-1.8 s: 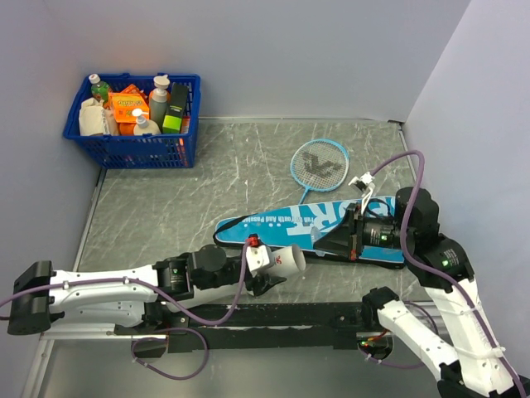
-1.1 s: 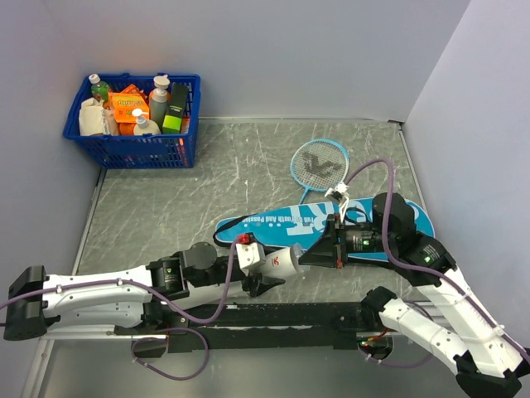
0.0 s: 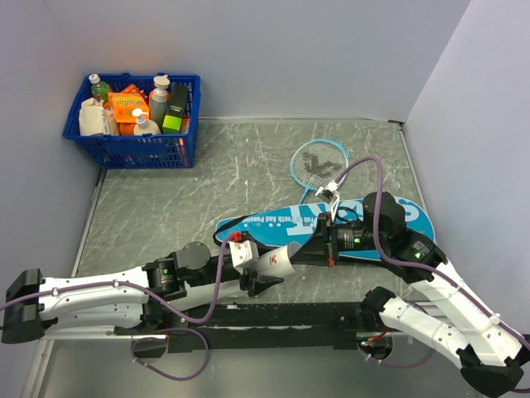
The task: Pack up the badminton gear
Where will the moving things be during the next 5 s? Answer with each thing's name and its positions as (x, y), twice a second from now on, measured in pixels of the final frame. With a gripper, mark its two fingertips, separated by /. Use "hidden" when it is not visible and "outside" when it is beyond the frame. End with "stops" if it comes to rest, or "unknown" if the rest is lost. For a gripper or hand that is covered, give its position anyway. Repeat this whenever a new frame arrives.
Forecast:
white shuttlecock tube: (227, 280) (227, 280) (227, 280) (225, 280) (225, 281) (223, 281) (221, 279) (218, 279) (219, 280) (223, 276) (232, 248)
translucent tube lid: (296, 256) (297, 255) (295, 256) (294, 257) (293, 258) (290, 258) (288, 256) (284, 256) (283, 255) (282, 247) (273, 200)
robot's left gripper: (278, 254)/(284, 279) (278, 254)/(284, 279) (278, 254)/(284, 279) (277, 254)/(282, 279) (277, 255)/(282, 280) (274, 255)/(280, 281) (270, 254)/(276, 279) (266, 253)/(272, 278) (266, 252)/(273, 276) (267, 251)/(275, 275) (263, 213)/(278, 232)
robot's right gripper: (290, 259)/(290, 259) (291, 258)/(291, 258) (289, 260)/(289, 260) (288, 262)/(288, 262) (284, 267)/(285, 264) (279, 267)/(281, 261) (278, 248)/(283, 245) (284, 253)/(287, 250) (282, 257)/(282, 257) (278, 259)/(278, 259) (334, 222)/(334, 222)

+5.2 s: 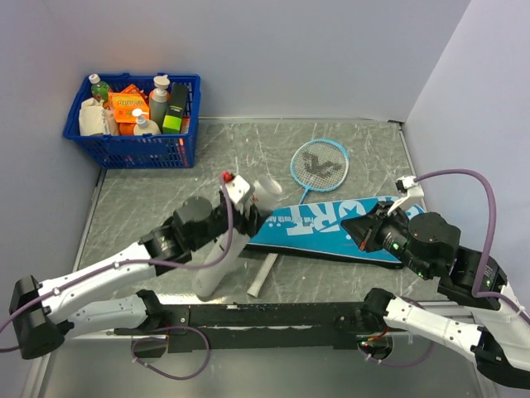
white shuttlecock tube: (235, 239) (190, 236) (159, 235) stops
translucent tube lid: (270, 185) hidden hidden hidden (174, 182) stops
blue and black racket bag: (333, 231) (333, 231) (333, 231) (333, 231) (333, 231) (333, 231) (333, 229) (333, 227) (333, 225) (316, 216) (298, 211)
robot's left gripper: (255, 195)/(272, 211) (191, 162)/(211, 169) (160, 186)/(180, 190) (146, 184)/(175, 187) (174, 158)/(203, 163) (253, 207)/(272, 220) (263, 219)/(282, 238) (260, 217)/(280, 236) (260, 219)/(280, 238) (258, 217)/(277, 236) (245, 214)/(267, 233)
robot's right gripper: (340, 220)/(340, 220) (326, 221)/(326, 221) (312, 226)/(314, 225) (308, 227)/(318, 225) (310, 224)/(321, 223) (306, 244)/(321, 245) (305, 258)/(317, 266) (314, 247)/(324, 259) (326, 247)/(326, 247) (316, 207)/(316, 207) (285, 192)/(285, 192)

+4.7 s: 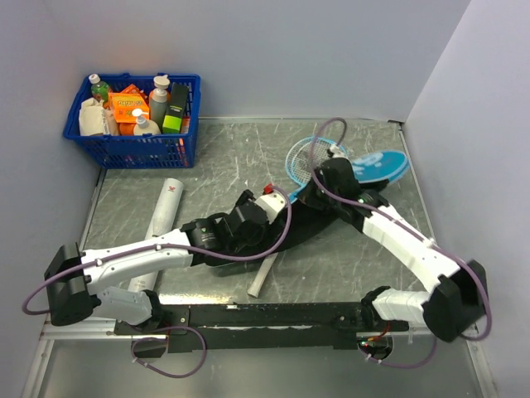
blue and black racket bag: (306, 211) (292, 212) (273, 208) (251, 192) (235, 177) (239, 179) (241, 179) (242, 179) (246, 178) (256, 177) (265, 186)
blue badminton racket: (292, 206) (292, 206) (289, 205) (285, 205) (285, 205) (286, 205) (286, 205) (288, 206) (308, 213) (317, 229) (296, 239)
robot's left gripper: (251, 212)/(273, 232) (240, 214)/(261, 231) (240, 214)/(240, 215) (219, 194)/(220, 194) (209, 194)/(209, 193) (214, 201)/(215, 201) (217, 201)/(217, 201) (217, 201)/(218, 201) (225, 199)/(226, 199) (241, 199)/(241, 199) (257, 212)/(257, 212)
robot's right gripper: (299, 195)/(299, 195) (280, 187)/(280, 187) (273, 185)/(273, 185) (264, 177)/(275, 177) (280, 198)/(293, 199) (277, 198)/(289, 199) (281, 197)/(292, 200) (286, 200)/(286, 200) (310, 205)/(310, 205) (316, 228)/(316, 228) (295, 237)/(295, 237)

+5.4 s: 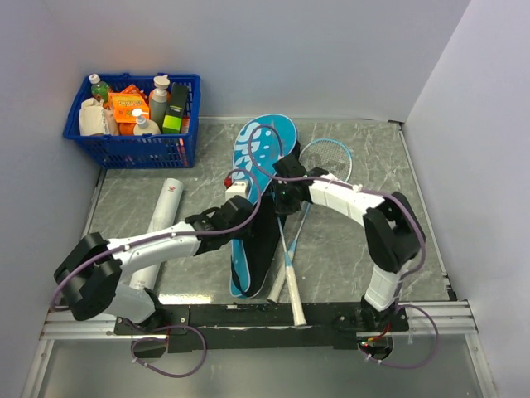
blue and black racket bag: (260, 199) (255, 202) (255, 202) (255, 201) (255, 201) (256, 201) (252, 202) (248, 203) stops
blue badminton racket: (279, 215) (269, 197) (267, 197) (267, 197) (267, 197) (266, 196) (261, 195) (256, 195) (253, 196) (250, 197) hidden
robot's left gripper: (249, 227)/(249, 227) (246, 233)/(246, 233) (248, 236)/(249, 236) (249, 235)/(250, 235) (249, 235)/(250, 235) (250, 234)/(250, 234) (251, 236)/(251, 236) (250, 238)/(251, 238) (250, 238)/(250, 238) (246, 239)/(246, 239) (246, 237)/(258, 237)
robot's right gripper: (277, 215)/(277, 215) (265, 194)/(270, 194) (282, 209)/(296, 210) (284, 262)/(298, 262) (281, 277)/(294, 278) (284, 281)/(289, 282) (273, 269)/(279, 269) (264, 270)/(269, 271) (260, 268)/(265, 269) (252, 274)/(258, 276) (247, 269)/(252, 270)

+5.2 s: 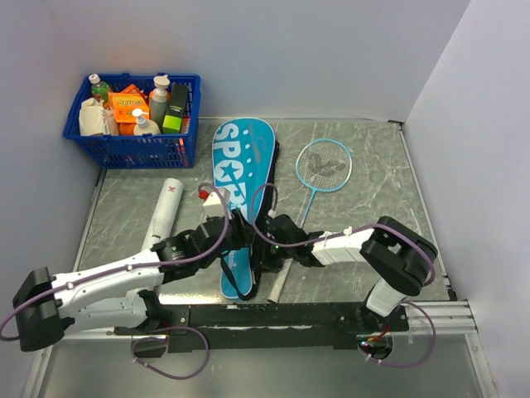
robot's left gripper: (243, 229)/(255, 228) (209, 243)/(210, 243) (223, 243)/(223, 243) (224, 243)/(224, 243) (226, 243)/(226, 243) (226, 243)/(226, 243) (225, 243)/(225, 243) (216, 247)/(216, 247) (218, 216)/(231, 214) (249, 225)/(266, 229) (251, 230)/(266, 236)
robot's right gripper: (246, 268)/(251, 269) (246, 267)/(251, 268) (246, 267)/(251, 268) (245, 264)/(255, 266) (253, 263)/(256, 263) (248, 264)/(252, 264) (236, 267)/(239, 268) (247, 257)/(258, 258) (294, 226)/(309, 229) (301, 228)/(317, 232) (297, 229)/(313, 233)

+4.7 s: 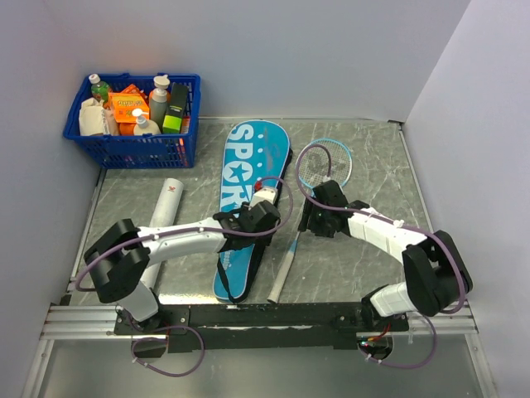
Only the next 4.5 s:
blue badminton racket: (307, 210) (307, 210) (307, 210) (308, 210) (311, 208) (320, 203) (310, 232) (299, 235) (282, 225) (266, 209)
robot's left gripper: (251, 229)/(267, 234) (247, 232)/(260, 237) (251, 232)/(251, 232) (255, 230)/(255, 230) (249, 228)/(249, 228) (248, 224)/(248, 224) (247, 219)/(248, 219) (245, 214)/(245, 214) (245, 214)/(246, 214) (245, 222)/(245, 222)
robot's right gripper: (300, 229)/(316, 233) (296, 227)/(312, 232) (294, 221)/(307, 224) (299, 220)/(309, 223) (306, 219)/(306, 219) (318, 216)/(318, 216) (310, 245)/(310, 245) (305, 261)/(305, 261) (279, 243)/(279, 243) (267, 218)/(267, 218)

